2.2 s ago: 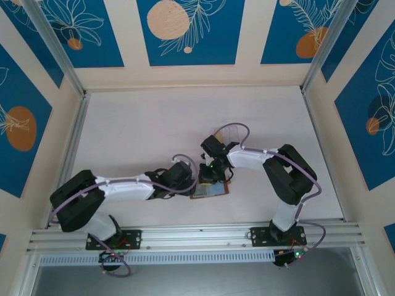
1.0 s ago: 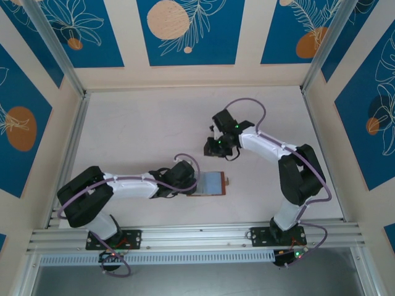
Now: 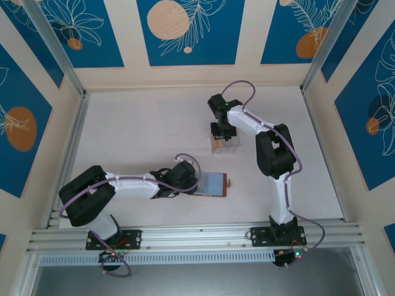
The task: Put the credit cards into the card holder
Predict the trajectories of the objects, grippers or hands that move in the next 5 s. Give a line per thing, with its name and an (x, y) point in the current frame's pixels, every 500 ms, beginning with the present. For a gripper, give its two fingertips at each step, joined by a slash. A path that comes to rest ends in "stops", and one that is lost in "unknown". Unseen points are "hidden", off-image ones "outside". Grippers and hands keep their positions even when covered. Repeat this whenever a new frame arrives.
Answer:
gold credit card: (218, 139) (218, 139) (220, 139) hidden hidden hidden hidden hidden hidden (218, 163) (216, 168)
robot's right gripper: (219, 138)/(224, 138) (221, 137)/(223, 137) (222, 137)/(226, 136) (223, 135)/(224, 135) (221, 136)/(222, 136) (221, 139)/(222, 139) (221, 141)/(223, 140) (221, 139)/(223, 139) (222, 139)/(222, 139) (223, 138)/(223, 138) (216, 169)/(216, 169)

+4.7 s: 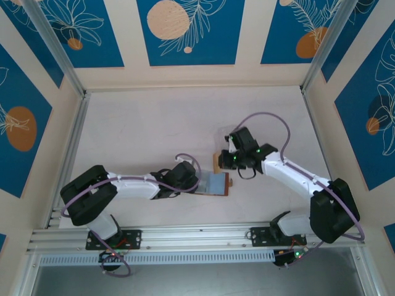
gold credit card: (218, 163) (215, 171) (215, 171) (214, 171) (211, 172) (210, 177) (210, 181) (210, 184) (206, 183) (201, 183) (198, 183)
robot's left gripper: (191, 182)/(195, 183) (191, 183)/(195, 183) (191, 183)/(195, 183) (191, 183)/(195, 183) (191, 183)/(195, 183) (191, 183)/(195, 183) (191, 183)/(195, 183) (191, 183)/(196, 183) (192, 183)/(196, 183) (184, 185)/(192, 186) (178, 187)/(183, 187)
robot's right gripper: (220, 162)/(220, 162) (216, 171)/(217, 171) (219, 172)/(219, 172) (217, 172)/(218, 172) (215, 172)/(215, 172) (214, 179)/(215, 179) (217, 183)/(217, 183) (216, 185)/(216, 186) (210, 184)/(211, 184) (206, 183)/(206, 183) (204, 182)/(204, 182)

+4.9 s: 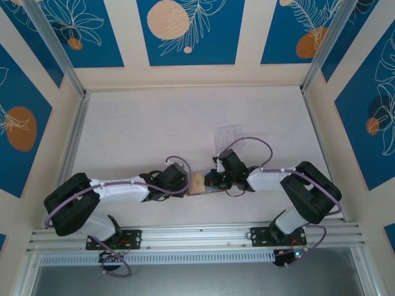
brown leather card holder: (206, 182) (205, 182) (204, 183) (204, 183) (204, 183) (203, 181) (198, 180) (195, 181) (194, 181) stops
robot's left gripper: (178, 186)/(183, 187) (179, 187)/(183, 187) (179, 187)/(183, 188) (179, 187)/(183, 188) (179, 187)/(183, 188) (180, 187)/(184, 188) (179, 187)/(184, 188) (177, 186)/(186, 185) (156, 195)/(166, 194) (150, 195)/(162, 194) (167, 188)/(180, 190)
robot's right gripper: (205, 182)/(205, 182) (203, 183)/(203, 183) (200, 184)/(201, 184) (202, 177)/(207, 177) (219, 175)/(229, 175) (222, 173)/(223, 173) (194, 173)/(194, 173) (182, 175)/(183, 176) (173, 169)/(180, 170) (210, 163)/(210, 163) (194, 177)/(198, 177)

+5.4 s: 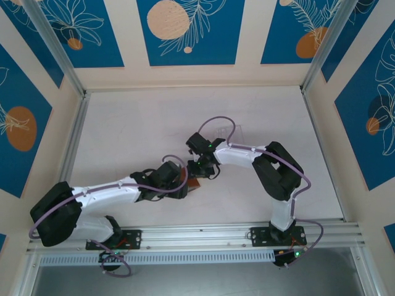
brown leather card holder: (189, 179) (188, 180) (188, 180) (187, 180) (197, 176) (219, 170) (238, 165) (220, 175) (214, 176) stops
robot's left gripper: (171, 186)/(184, 189) (170, 181)/(184, 183) (169, 183)/(180, 184) (170, 184)/(178, 184) (171, 182)/(179, 183) (160, 187)/(173, 187) (153, 187)/(166, 187) (145, 188)/(158, 186) (159, 181)/(169, 182) (208, 169)/(210, 170) (211, 173)/(213, 173)
robot's right gripper: (190, 178)/(197, 177) (189, 178)/(196, 177) (189, 178)/(196, 177) (188, 178)/(196, 177) (188, 178)/(188, 178) (228, 171)/(230, 170) (239, 163)/(240, 162) (211, 179)/(217, 175) (209, 163)/(219, 161) (231, 163)/(240, 166) (228, 166)/(233, 167)

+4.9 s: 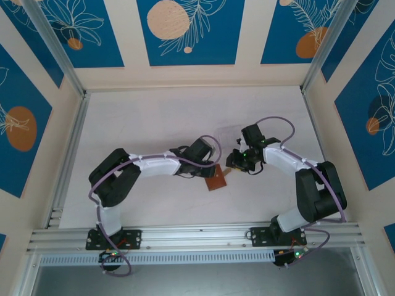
robot's right gripper: (228, 165)/(234, 167) (229, 168)/(232, 169) (228, 169)/(228, 169) (220, 173)/(220, 173) stops

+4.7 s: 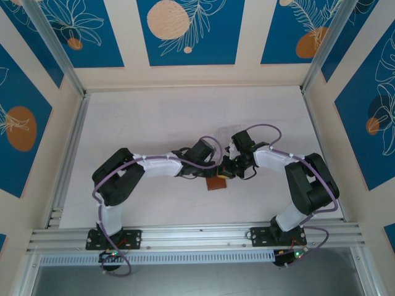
robot's left gripper: (213, 172)/(215, 173) (213, 173)/(215, 173) (211, 173)/(214, 173) (209, 170)/(213, 171) (202, 152)/(207, 153) (205, 171)/(209, 172) stops
robot's right gripper: (218, 175)/(218, 176) (218, 176)/(218, 176) (217, 177)/(217, 177) (218, 174)/(225, 175) (215, 159)/(222, 160) (217, 171)/(219, 171) (217, 172)/(218, 172) (215, 172)/(215, 172) (213, 173)/(214, 173) (213, 173)/(214, 173) (213, 168)/(219, 168)

